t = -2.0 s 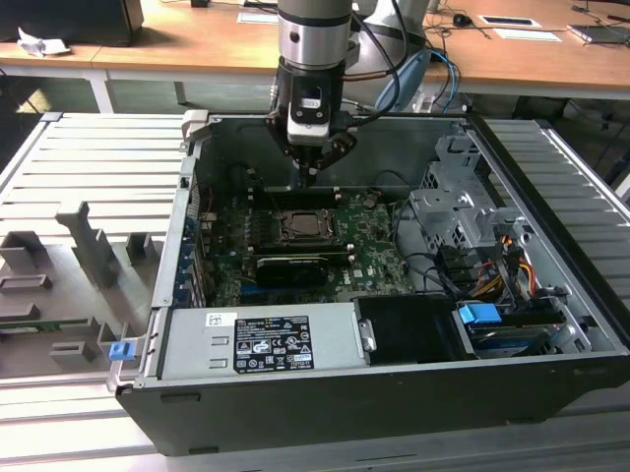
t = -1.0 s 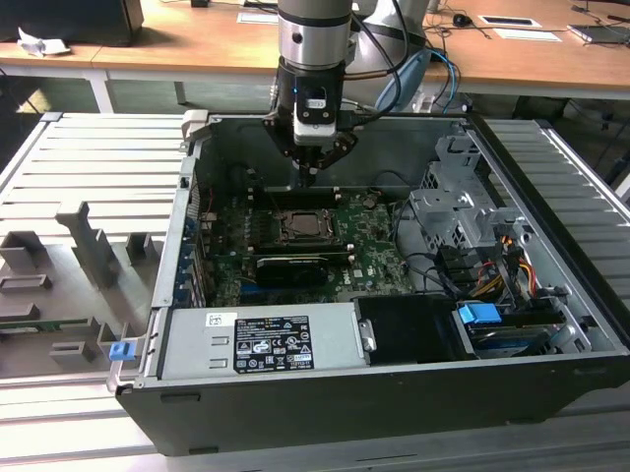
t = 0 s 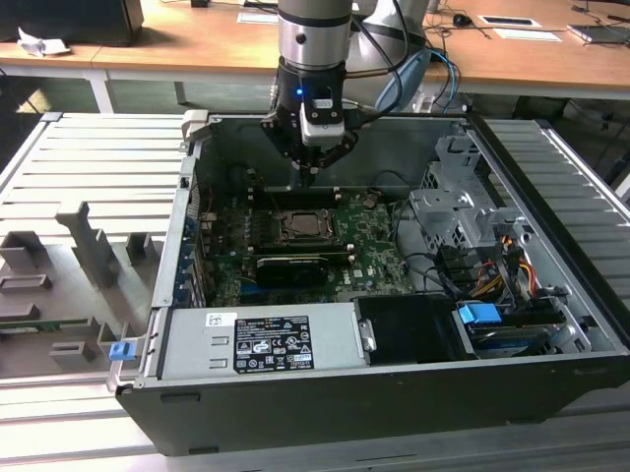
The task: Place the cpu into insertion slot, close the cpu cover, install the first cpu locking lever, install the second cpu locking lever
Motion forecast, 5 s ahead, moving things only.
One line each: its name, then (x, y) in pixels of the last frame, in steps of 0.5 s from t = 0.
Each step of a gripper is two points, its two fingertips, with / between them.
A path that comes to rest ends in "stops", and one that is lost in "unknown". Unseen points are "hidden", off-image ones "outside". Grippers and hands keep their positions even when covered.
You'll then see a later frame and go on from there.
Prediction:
gripper: (305, 189)/(304, 189) (305, 189)/(304, 189) (305, 189)/(304, 189) (304, 189)/(304, 189) (304, 189)/(304, 189) (304, 189)/(304, 189) (304, 189)/(303, 189) (303, 189)/(303, 189) (298, 189)/(298, 189) (294, 189)/(293, 189) (291, 190)/(290, 190)

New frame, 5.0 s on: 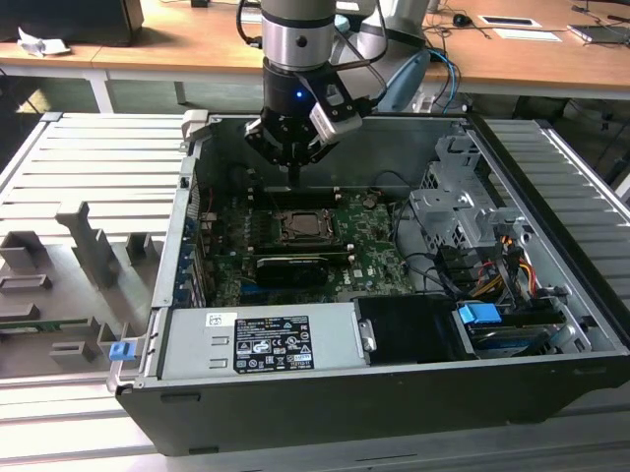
gripper: (291, 190)/(290, 190) (288, 190)/(287, 190) (282, 192)/(281, 192) (268, 195)/(267, 195) (259, 200)/(258, 200) (253, 200)/(252, 200) (252, 197)/(252, 197) (252, 192)/(252, 192) (257, 191)/(256, 191) stops

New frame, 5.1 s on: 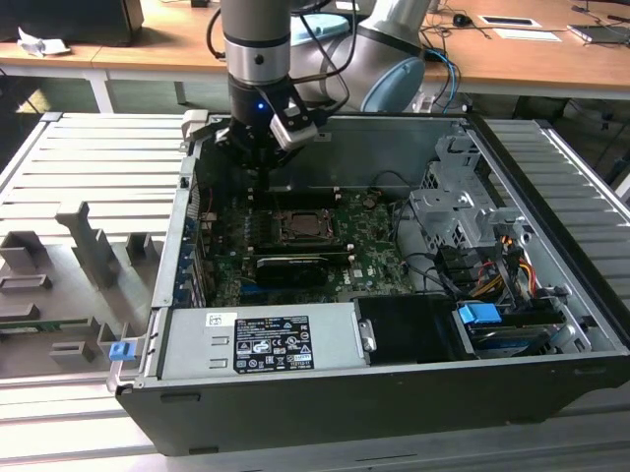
metal cpu locking lever: (275, 198) (276, 197) (277, 197) (281, 197) (295, 200) (300, 202) stops
gripper: (261, 192)/(260, 192) (263, 192)/(262, 192) (267, 192)/(266, 192) (269, 193)/(269, 193) (275, 193)/(275, 193) (280, 193)/(279, 193) (285, 193)/(285, 193) (290, 191)/(289, 191) (290, 191)/(290, 191) (294, 197)/(294, 197) (299, 200)/(298, 200)

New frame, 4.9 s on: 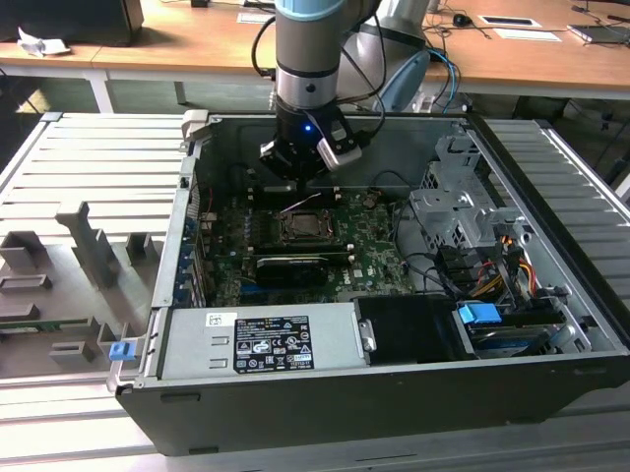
gripper: (298, 199)/(298, 199) (300, 200)/(299, 200) (301, 202)/(301, 202) (306, 203)/(306, 203) (310, 205)/(310, 205) (312, 208)/(312, 208) stops

